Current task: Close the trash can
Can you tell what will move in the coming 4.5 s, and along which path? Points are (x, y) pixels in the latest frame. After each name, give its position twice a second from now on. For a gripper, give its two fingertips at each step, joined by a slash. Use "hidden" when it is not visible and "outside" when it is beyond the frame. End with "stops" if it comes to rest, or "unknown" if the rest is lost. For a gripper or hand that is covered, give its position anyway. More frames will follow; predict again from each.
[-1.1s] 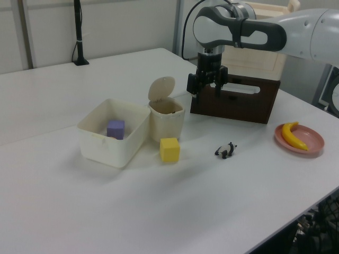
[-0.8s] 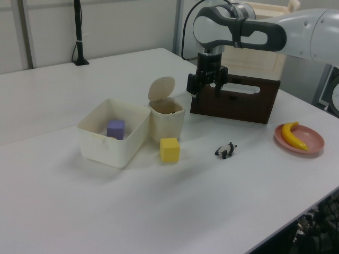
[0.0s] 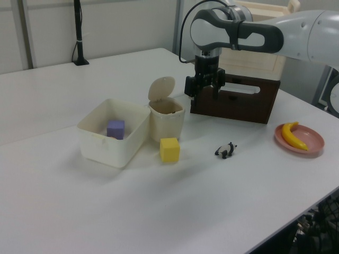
small cream trash can with hinged lid: (166, 113) (166, 113) (166, 113) (166, 113) (166, 113) (166, 114) (166, 119) (167, 120) (169, 123) (169, 123)
gripper: (214, 99)/(194, 105) (209, 103)/(190, 109) (177, 92)/(176, 93) (164, 74)/(163, 74) (162, 70)/(162, 70) (162, 83)/(162, 83) (166, 105)/(166, 105) (165, 107)/(164, 107) (195, 106)/(182, 111) (208, 98)/(189, 105)

